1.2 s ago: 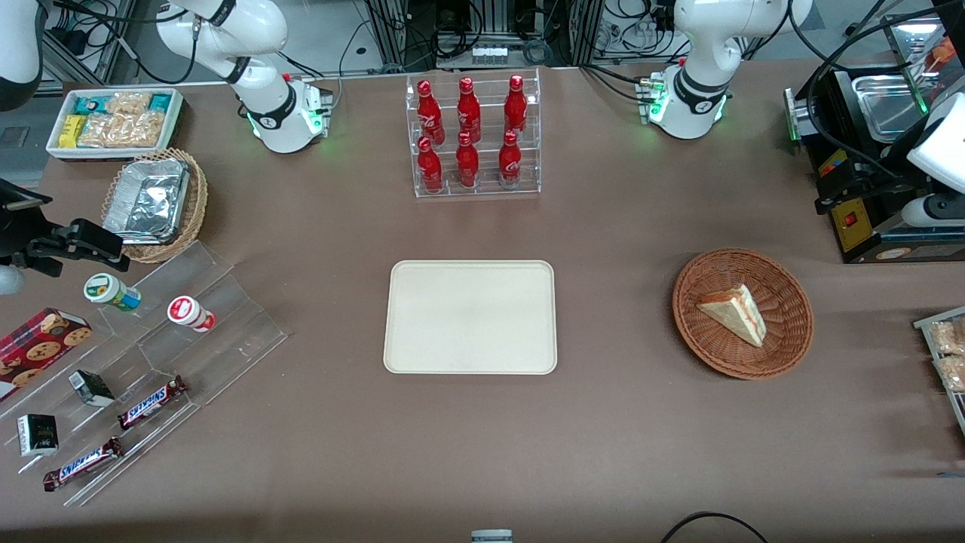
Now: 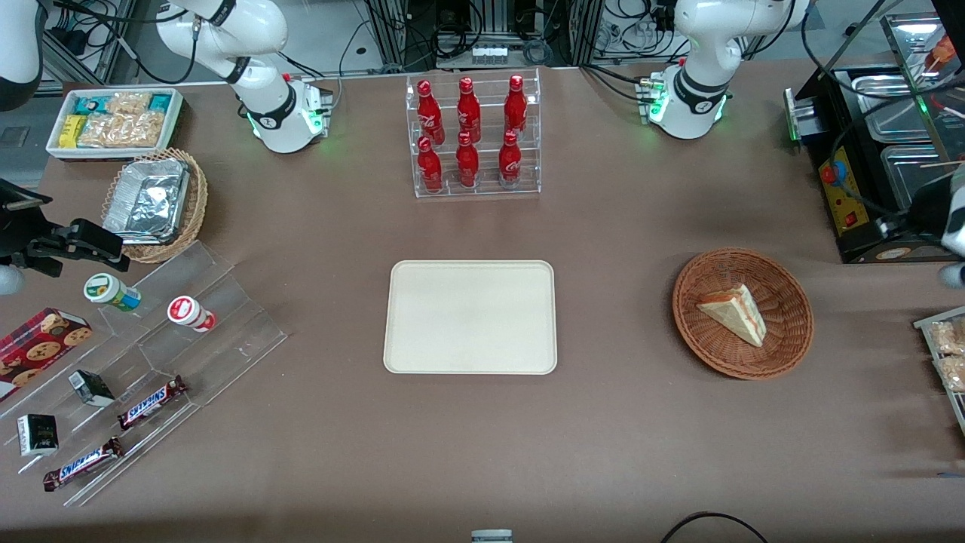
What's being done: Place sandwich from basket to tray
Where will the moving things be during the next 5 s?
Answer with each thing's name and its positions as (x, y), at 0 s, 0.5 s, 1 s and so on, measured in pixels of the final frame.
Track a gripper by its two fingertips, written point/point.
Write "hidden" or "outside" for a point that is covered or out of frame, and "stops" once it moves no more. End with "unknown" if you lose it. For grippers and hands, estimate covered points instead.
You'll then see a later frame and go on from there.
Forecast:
triangular sandwich: (734, 314) (734, 314) (734, 314) (734, 314) (734, 314) (729, 313) (684, 317) hidden hidden hidden hidden
gripper: (840, 246)/(894, 230) (796, 290)/(833, 262) (763, 314)/(787, 283) (742, 329)/(763, 300) (729, 327)/(749, 300) (727, 319)/(737, 307) (703, 320)/(716, 313) (598, 316)/(613, 313) (524, 311)/(539, 312) (508, 316)/(523, 317) (502, 317)/(539, 320)

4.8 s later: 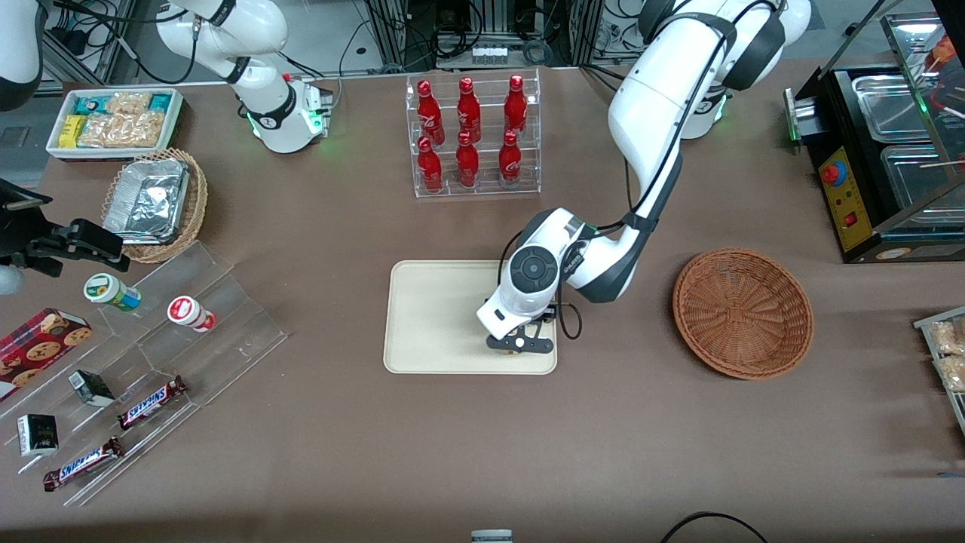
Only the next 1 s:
gripper: (502, 318)/(531, 321) (569, 324)/(617, 319) (711, 302)/(763, 290)

